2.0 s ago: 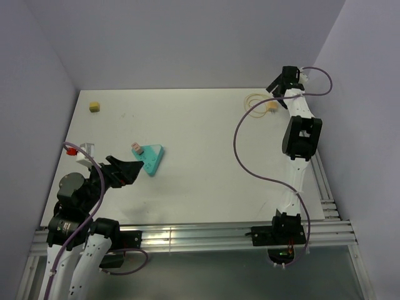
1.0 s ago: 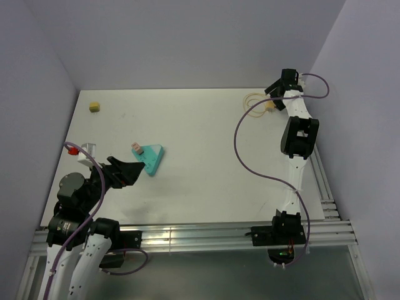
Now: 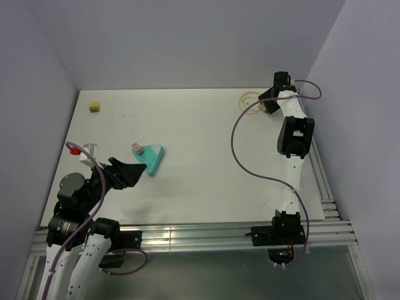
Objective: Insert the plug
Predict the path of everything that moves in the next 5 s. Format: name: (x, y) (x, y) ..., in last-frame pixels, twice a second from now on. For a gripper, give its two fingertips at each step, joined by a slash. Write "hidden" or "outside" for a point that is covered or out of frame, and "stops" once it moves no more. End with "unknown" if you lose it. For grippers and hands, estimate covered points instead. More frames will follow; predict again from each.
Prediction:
orange plug with yellow cable: (263, 107) (261, 108) (240, 121) (216, 138) (199, 162) (191, 182) (183, 179) (177, 177) stops
robot's left gripper: (130, 165)/(145, 164) (130, 165)/(145, 164) (132, 165)/(147, 163) (139, 165)/(149, 165) (146, 165)/(154, 167) (144, 162)/(152, 169) (157, 170)/(163, 172) (165, 173)/(171, 174) (173, 176)/(178, 177) (175, 177)/(179, 177) (178, 175)/(180, 176)
robot's right gripper: (260, 103)/(266, 112) (257, 104)/(262, 111) (237, 103)/(244, 108) (211, 140)/(219, 139) (200, 169)/(204, 159) (192, 190)/(194, 179) (185, 187)/(187, 176) (179, 184)/(181, 173) (177, 184)/(179, 173) (178, 184)/(180, 174) (180, 182)/(183, 171)

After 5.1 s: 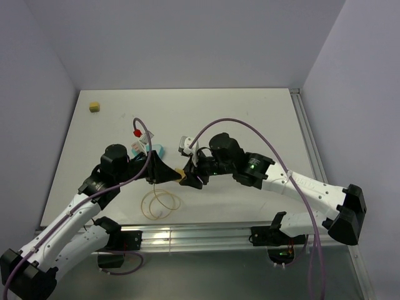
orange plug with yellow cable: (179, 175) (180, 175) (180, 178) (180, 178) (180, 178) (180, 176) (180, 177) (179, 178) (175, 174) (164, 169) (151, 166)
robot's left gripper: (178, 175)/(180, 175) (177, 176)/(179, 176) (177, 178)/(179, 178) (178, 179)/(180, 179) (178, 179)/(180, 178) (177, 181)/(180, 180) (177, 181)/(180, 180) (177, 180)/(180, 180) (177, 179)/(179, 179) (161, 173)/(166, 172) (145, 169)/(150, 167)
robot's right gripper: (180, 182)/(183, 170) (180, 183)/(183, 169) (180, 184)/(184, 168) (179, 187)/(181, 174) (179, 187)/(181, 175) (179, 186)/(181, 175) (179, 188)/(181, 176) (178, 188)/(179, 176) (177, 186)/(179, 175) (188, 154)/(196, 146) (182, 140)/(198, 138)

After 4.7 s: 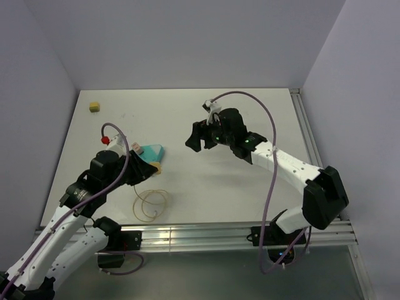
orange plug with yellow cable: (155, 168) (148, 165) (140, 161) (135, 158) (137, 155) (137, 155) (139, 157) (141, 164) (136, 161) (136, 159) (138, 158)
robot's left gripper: (152, 170)/(156, 168) (143, 169)/(149, 167) (136, 162)/(141, 159) (132, 159)/(137, 156) (133, 157)/(138, 154) (134, 157)/(138, 153) (135, 157)/(140, 153) (138, 164)/(142, 160) (132, 163)/(136, 159) (134, 160)/(138, 156) (134, 159)/(138, 155)
robot's right gripper: (186, 143)/(200, 137) (174, 132)/(186, 134) (164, 134)/(173, 138) (156, 143)/(166, 146) (154, 146)/(164, 149) (153, 148)/(162, 150) (154, 149)/(158, 150) stops

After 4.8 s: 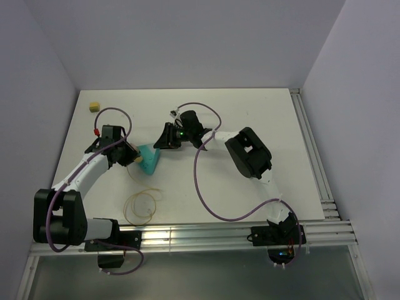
orange plug with yellow cable: (138, 159) (138, 156) (139, 155) (140, 154) (141, 152) (142, 151) (142, 151) (143, 150) (143, 153) stops
teal triangular power strip: (147, 157) (148, 155) (149, 154) (149, 154) (149, 152) (149, 151) (149, 151) (149, 150) (149, 152) (149, 155) (150, 157)
robot's left gripper: (134, 159)/(138, 155) (135, 156)/(139, 152) (136, 156)/(140, 152) (138, 156)/(142, 152) (139, 152)/(144, 149) (139, 151)/(144, 148) (140, 151)/(144, 149) (140, 151)/(145, 148) (140, 149)/(145, 147) (134, 162)/(150, 152) (128, 155)/(145, 144)

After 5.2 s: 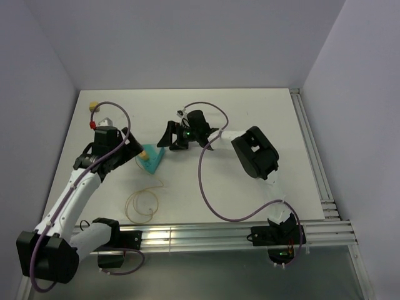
yellow cube plug adapter: (94, 107) (94, 107) (94, 107) (94, 107) (94, 107) hidden hidden hidden hidden hidden (96, 93)
robot's left gripper: (124, 159)/(142, 148) (122, 157)/(139, 145) (117, 144)/(133, 133) (100, 141)/(111, 126) (82, 115)/(96, 103) (83, 112)/(100, 109) (86, 107)/(103, 107) (84, 104)/(101, 105) (91, 104)/(99, 105) (89, 106)/(97, 106) (86, 86)/(94, 82)
robot's right gripper: (158, 146)/(170, 148) (173, 151)/(188, 152) (186, 167)/(201, 165) (184, 175)/(198, 172) (183, 176)/(195, 174) (183, 177)/(195, 174) (184, 178)/(196, 175) (184, 180)/(197, 178) (184, 180)/(197, 178) (187, 178)/(201, 176) (193, 175)/(207, 177)

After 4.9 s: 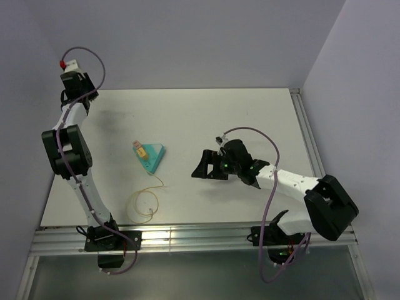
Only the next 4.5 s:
yellow cube plug adapter: (93, 96) (115, 78) (151, 118) (166, 137) (174, 150) (178, 153) (176, 150) stops
robot's left gripper: (86, 92)/(95, 89) (111, 72)/(115, 67) (151, 111)/(152, 108) (160, 133)/(160, 129) (176, 149)/(178, 143) (175, 147)/(175, 142) (174, 145)/(174, 140) stops
robot's right gripper: (193, 174)/(207, 176) (193, 172)/(204, 175) (196, 178)/(204, 176) (188, 175)/(197, 169) (179, 154)/(192, 150) (182, 150)/(192, 148) (178, 154)/(186, 152) (171, 155)/(179, 152) stops

